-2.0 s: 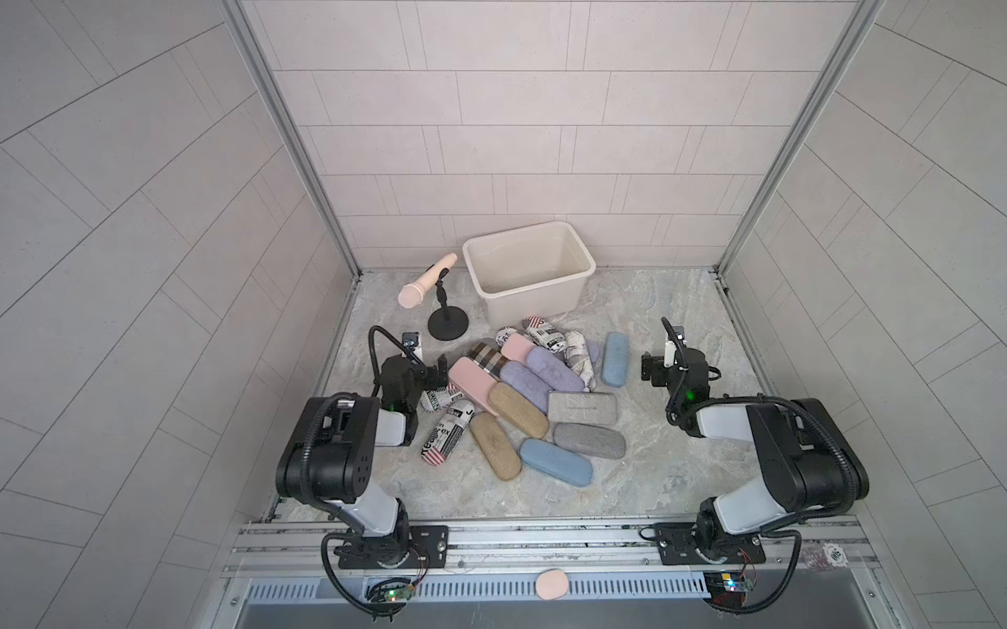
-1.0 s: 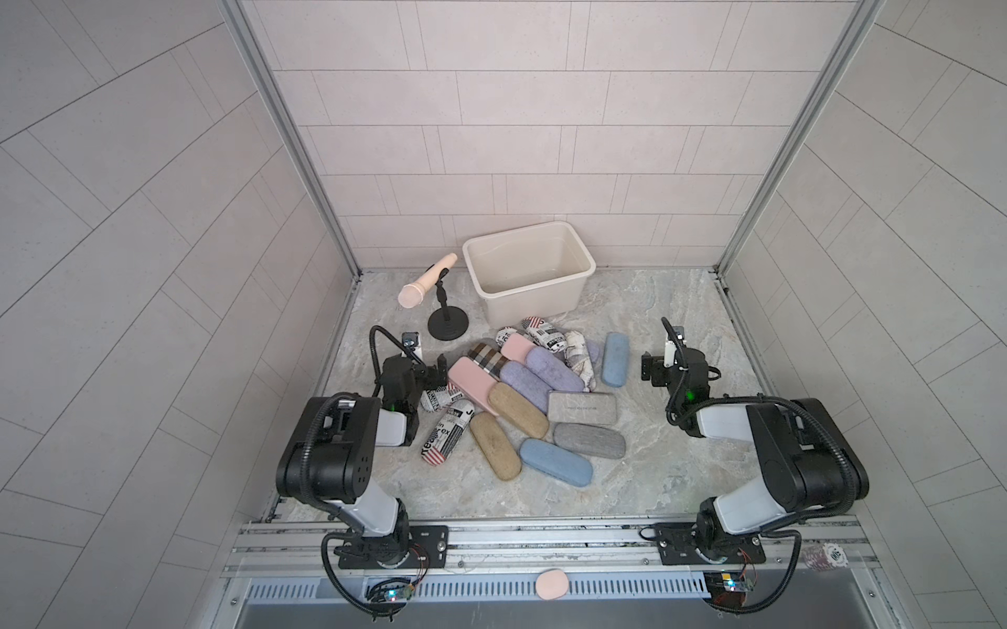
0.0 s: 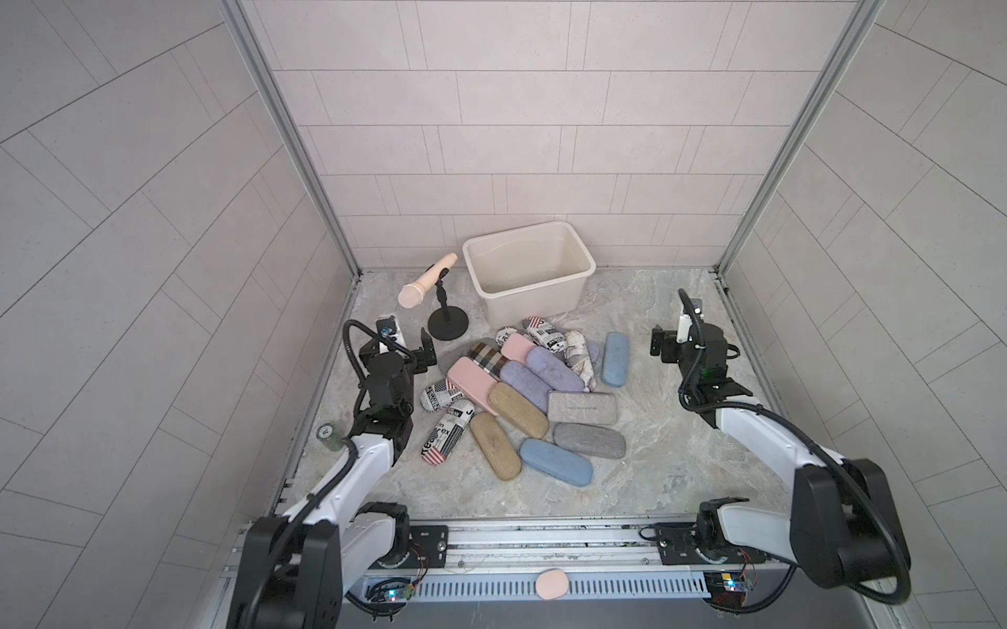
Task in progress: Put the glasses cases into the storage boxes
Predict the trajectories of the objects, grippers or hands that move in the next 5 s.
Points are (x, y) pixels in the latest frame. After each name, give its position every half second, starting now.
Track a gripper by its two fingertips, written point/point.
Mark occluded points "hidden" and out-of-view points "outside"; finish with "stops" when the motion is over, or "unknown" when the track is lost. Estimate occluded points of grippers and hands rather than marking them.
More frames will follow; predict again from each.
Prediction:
cream plastic storage box: (530, 272) (530, 272) (530, 272) (530, 272) (532, 272) (560, 274) (585, 284) (609, 294) (644, 301) (679, 308) (708, 321)
blue glasses case: (615, 359) (615, 359) (615, 359) (615, 359) (615, 359) (615, 359) (623, 366) (631, 374) stops
newspaper and flag print glasses case: (546, 335) (546, 335) (546, 335) (546, 335) (546, 335) (551, 338) (559, 344) (568, 349) stops
cream map print glasses case: (577, 359) (577, 359) (577, 359) (577, 359) (577, 359) (577, 359) (587, 362) (596, 365) stops
left gripper: (404, 337)/(425, 330) (382, 302)/(396, 291) (458, 285)/(474, 278) (489, 278)/(502, 274) (491, 281)/(500, 277) (499, 280)/(508, 278) (516, 281)/(526, 279) (533, 283)/(543, 280) (522, 295)/(530, 286) (511, 308)/(518, 292) (499, 322)/(505, 302)
right gripper: (653, 349)/(658, 330) (686, 333)/(699, 313) (680, 344)/(689, 324) (675, 346)/(684, 326) (675, 348)/(684, 327) (673, 349)/(683, 329) (668, 334)/(677, 319) (662, 319)/(672, 310) (686, 327)/(695, 319) (710, 335)/(719, 329) (728, 352)/(738, 348)

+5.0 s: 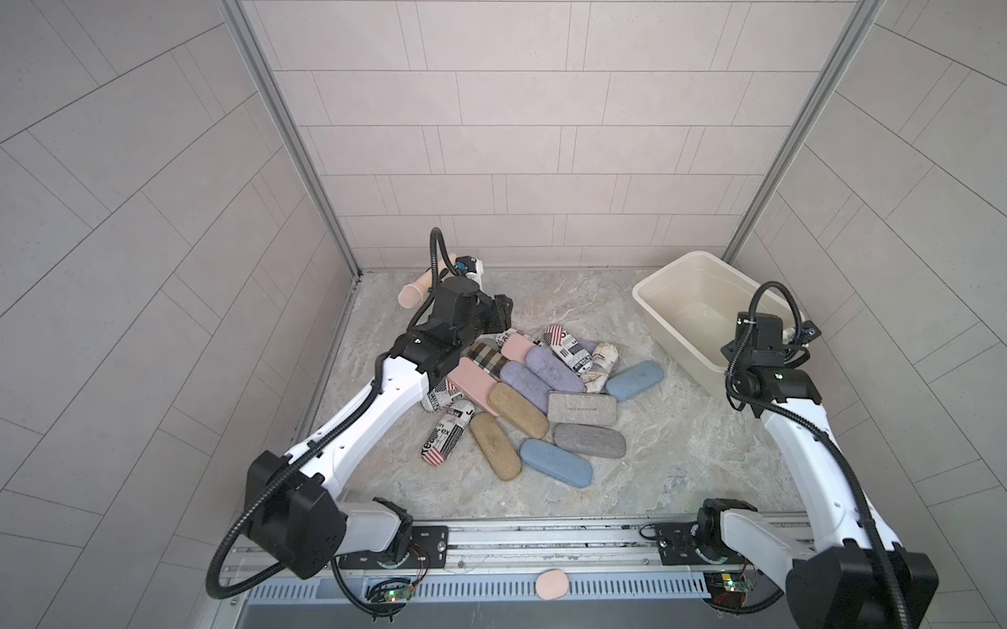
cream plastic storage box: (708, 321) (718, 343) (719, 343) (719, 343) (719, 343) (724, 357) (717, 369) stops
left gripper: (499, 322)/(505, 302) (499, 331)/(507, 307) (501, 334)/(510, 312) (507, 323)/(517, 303) (509, 336)/(520, 317) (509, 337)/(521, 318) (507, 337)/(520, 318) (500, 338)/(512, 319) (481, 337)/(491, 318) (461, 330)/(469, 311) (461, 330)/(469, 311)
right gripper: (728, 352)/(738, 348) (734, 388)/(745, 380) (714, 386)/(727, 371) (686, 368)/(695, 350) (672, 364)/(680, 352) (665, 365)/(674, 357) (655, 372)/(664, 364) (631, 373)/(642, 355) (574, 382)/(592, 361) (543, 382)/(560, 363) (545, 382)/(562, 363)

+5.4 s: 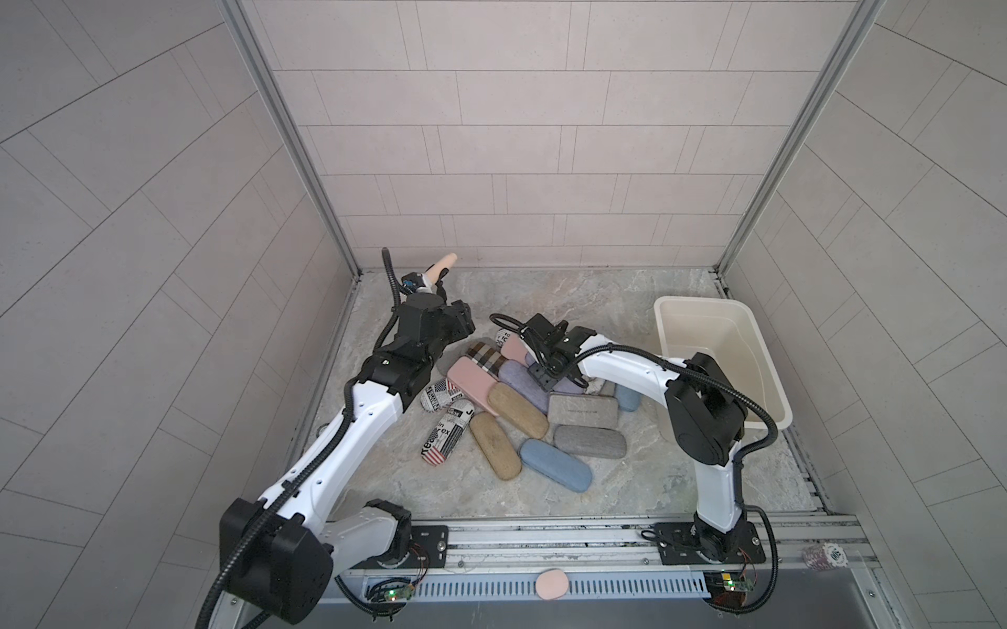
lavender glasses case: (555, 373) (557, 355) (588, 338) (660, 322) (697, 326) (690, 349) (681, 362) (678, 364) stops
left gripper: (461, 330)/(469, 311) (467, 326)/(475, 306) (477, 325)/(486, 304) (492, 328)/(505, 305) (504, 331)/(520, 308) (509, 333)/(525, 309) (509, 334)/(524, 309) (507, 334)/(522, 311) (506, 335)/(520, 312) (500, 334)/(514, 312) (492, 332)/(505, 310)
right gripper: (546, 382)/(563, 363) (547, 363)/(567, 347) (575, 345)/(599, 332) (645, 328)/(672, 322) (682, 327)/(709, 325) (677, 345)/(703, 343) (669, 349)/(695, 348) (666, 342)/(694, 340) (663, 335)/(693, 333) (643, 351)/(671, 344) (610, 382)/(634, 367)

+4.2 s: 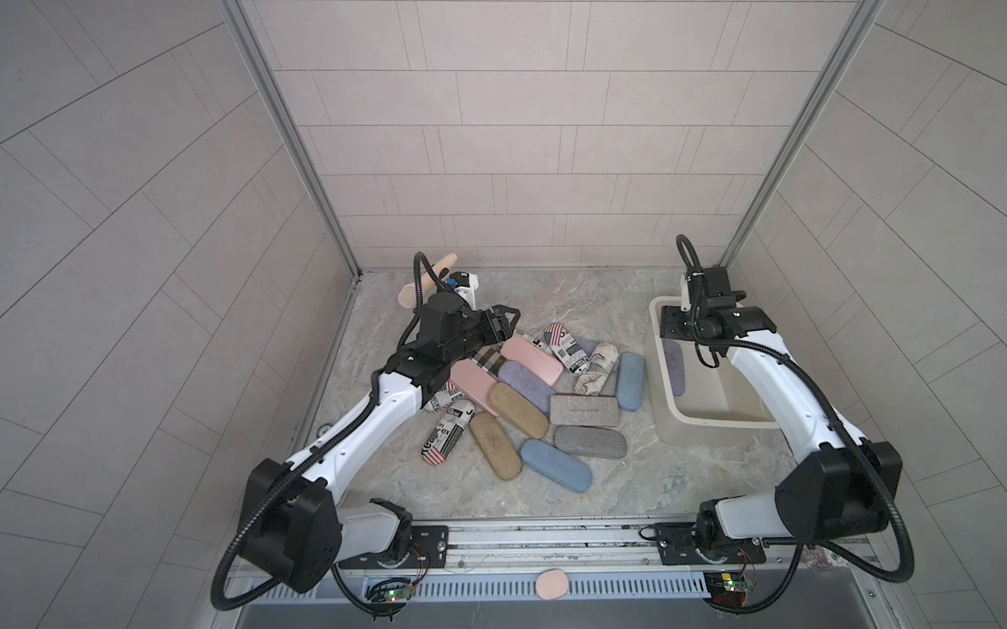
blue glasses case: (555, 465) (555, 465) (555, 465) (555, 465) (555, 465) (555, 465) (555, 465) (553, 466) (548, 467) (549, 465) (586, 429)
right gripper: (662, 332)/(692, 330) (629, 363)/(656, 353) (596, 395)/(620, 376) (574, 404)/(598, 385) (568, 421)/(590, 401) (559, 447)/(578, 425) (551, 473)/(566, 450) (547, 480)/(564, 454) (541, 480)/(559, 456) (543, 478)/(560, 454) (578, 444)/(600, 425)

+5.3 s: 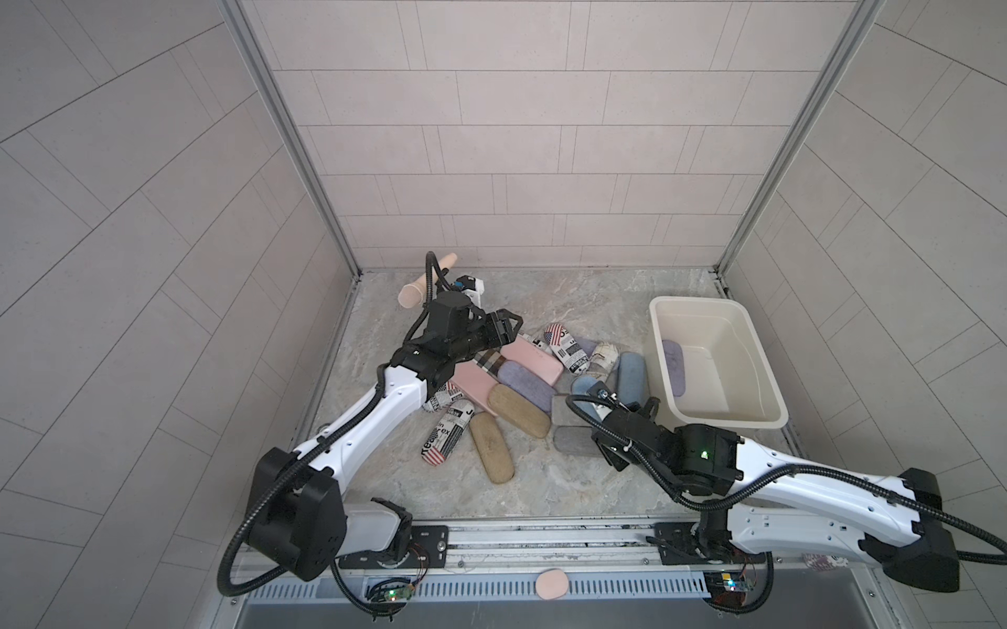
blue glasses case: (607, 407) (615, 379) (623, 352) (645, 334) (688, 332) (681, 346) (678, 363) (689, 371) hidden (689, 371) (689, 371)
left gripper: (508, 338)/(522, 319) (508, 340)/(522, 320) (508, 342)/(522, 322) (510, 343)/(524, 323) (514, 343)/(529, 324) (514, 344)/(529, 326) (514, 344)/(529, 326) (514, 344)/(529, 326) (491, 340)/(502, 319) (464, 337)/(472, 316) (463, 336)/(471, 315)
right gripper: (599, 423)/(623, 407) (607, 395)/(631, 383) (614, 367)/(639, 359) (634, 348)/(660, 343) (673, 340)/(700, 338) (669, 348)/(694, 346) (667, 355)/(691, 354) (664, 340)/(694, 338) (615, 381)/(639, 365) (537, 431)/(555, 406) (520, 427)/(539, 403)

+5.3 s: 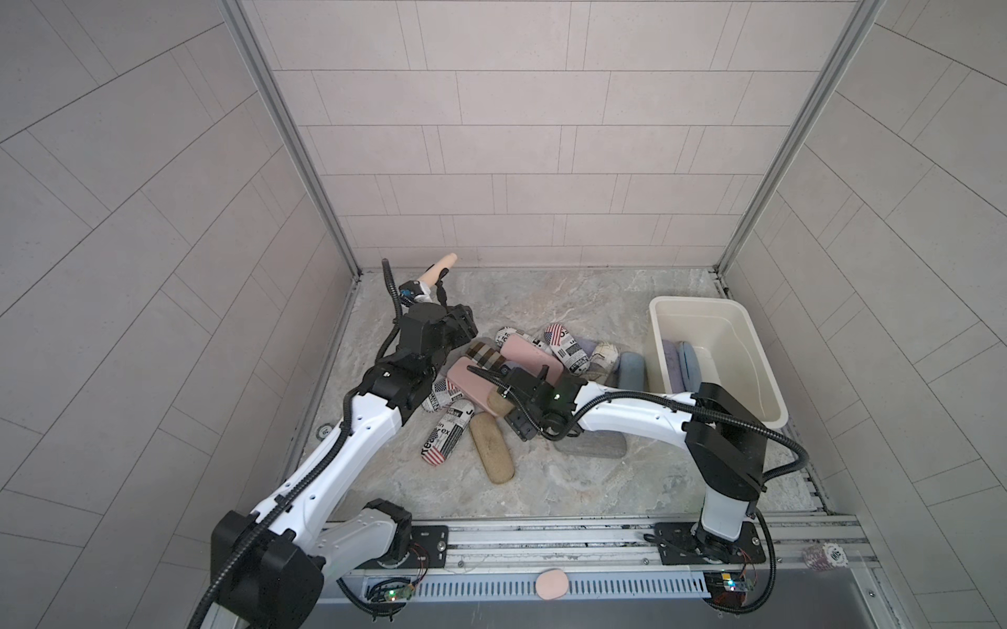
tan glasses case: (518, 412) (517, 414) (517, 417) (522, 410) (554, 376) (625, 326) (679, 316) (702, 323) (689, 339) (678, 350) (673, 355)
left gripper: (463, 335)/(470, 314) (462, 333)/(470, 312) (463, 332)/(471, 311) (469, 330)/(477, 308) (484, 330)/(495, 307) (507, 338)/(520, 316) (527, 347)/(541, 328) (535, 353)/(550, 334) stops
right gripper: (510, 425)/(529, 401) (508, 425)/(527, 404) (509, 428)/(528, 408) (514, 423)/(535, 404) (546, 390)/(570, 376) (614, 340)/(640, 333) (665, 326)/(692, 322) (688, 330)/(715, 328) (676, 342)/(701, 340) (666, 348)/(691, 346) (662, 351)/(686, 349)

